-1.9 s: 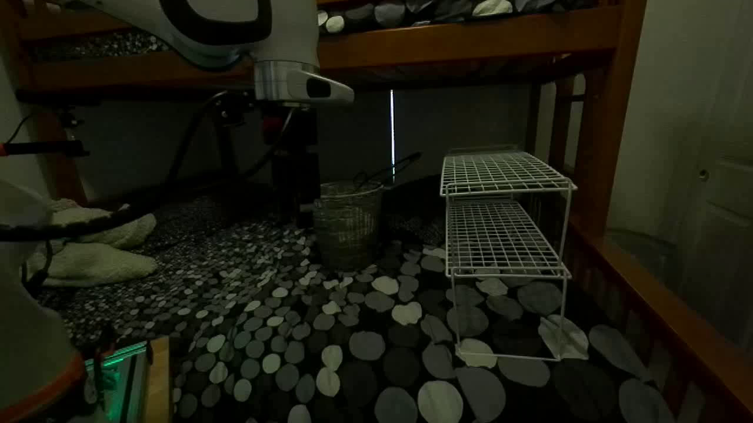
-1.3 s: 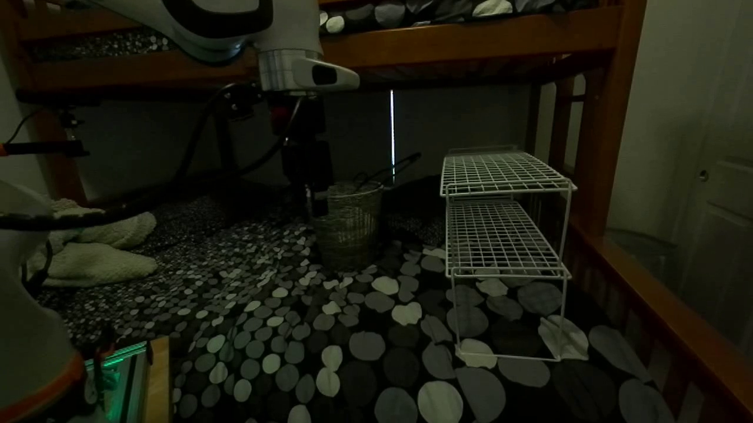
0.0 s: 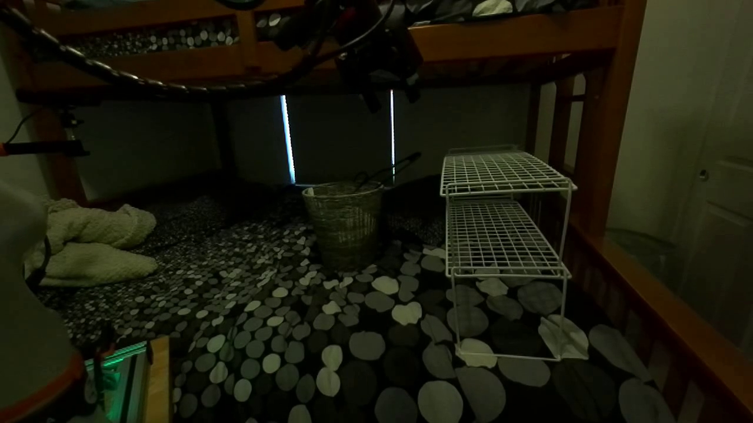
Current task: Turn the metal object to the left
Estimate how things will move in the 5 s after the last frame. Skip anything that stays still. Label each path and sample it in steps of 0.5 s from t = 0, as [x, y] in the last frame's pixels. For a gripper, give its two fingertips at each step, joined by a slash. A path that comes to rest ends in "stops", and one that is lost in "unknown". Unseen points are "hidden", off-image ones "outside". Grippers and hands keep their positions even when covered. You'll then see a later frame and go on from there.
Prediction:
gripper: [416, 101]/[379, 111] [478, 138]/[437, 142] [506, 147]/[465, 153] [507, 144]/[466, 153] [536, 136]/[496, 155] [513, 155]/[475, 168] [514, 166]/[475, 175] [518, 168]/[478, 176] [518, 169]/[478, 176] [523, 164]/[482, 168] [518, 168]/[478, 172]

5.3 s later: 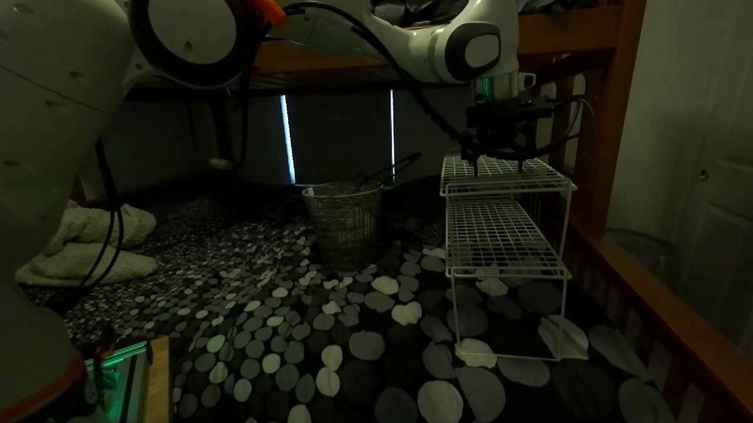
gripper: [519, 171]/[479, 176] [517, 174]/[478, 179] [524, 171]/[485, 181] [520, 169]/[481, 178] [515, 159]/[476, 168] [513, 168]/[473, 176] [514, 177]/[475, 184] [504, 183]/[484, 187] [505, 190]/[486, 193] [491, 190]/[483, 191] [500, 169]/[492, 169]

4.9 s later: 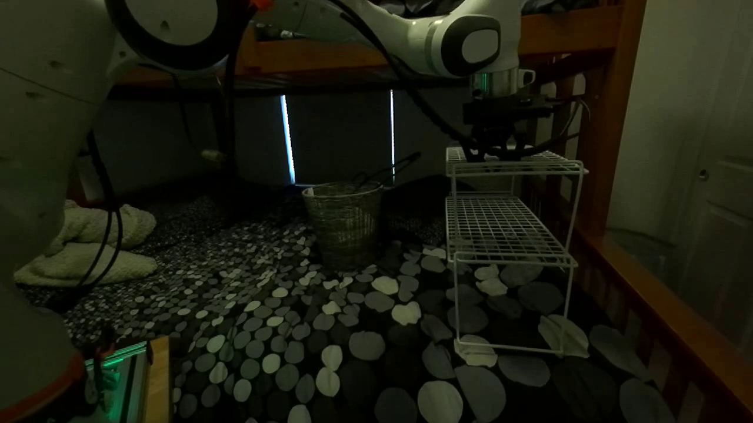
white two-tier wire rack: [508, 226] [528, 215] [548, 204] [564, 195] [531, 210] [502, 231] [489, 241] [483, 212] [457, 227] [448, 232] [440, 232]
gripper: [497, 176]/[489, 176] [502, 151]/[494, 151] [510, 128]/[500, 129] [551, 102]/[537, 104] [512, 111]/[500, 113] [495, 159]/[483, 159] [507, 152]/[496, 154] [497, 122]/[488, 125] [487, 138]/[480, 140] [499, 149]/[497, 152] [504, 168]/[504, 172]

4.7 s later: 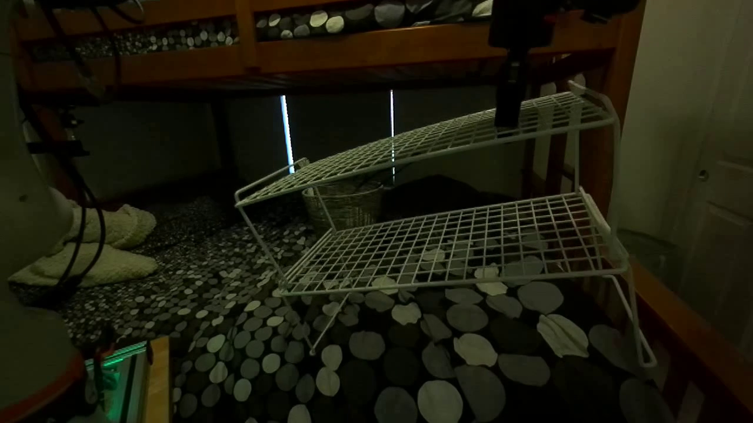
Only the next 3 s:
white two-tier wire rack: [447, 229] [436, 234] [427, 236] [422, 234] [423, 241] [427, 240] [432, 239]
gripper: [503, 144]/[503, 148] [500, 178]/[500, 181] [491, 167]/[491, 170] [493, 182]/[493, 186] [491, 183]/[492, 188] [494, 175]/[494, 186] [508, 168]/[507, 180]

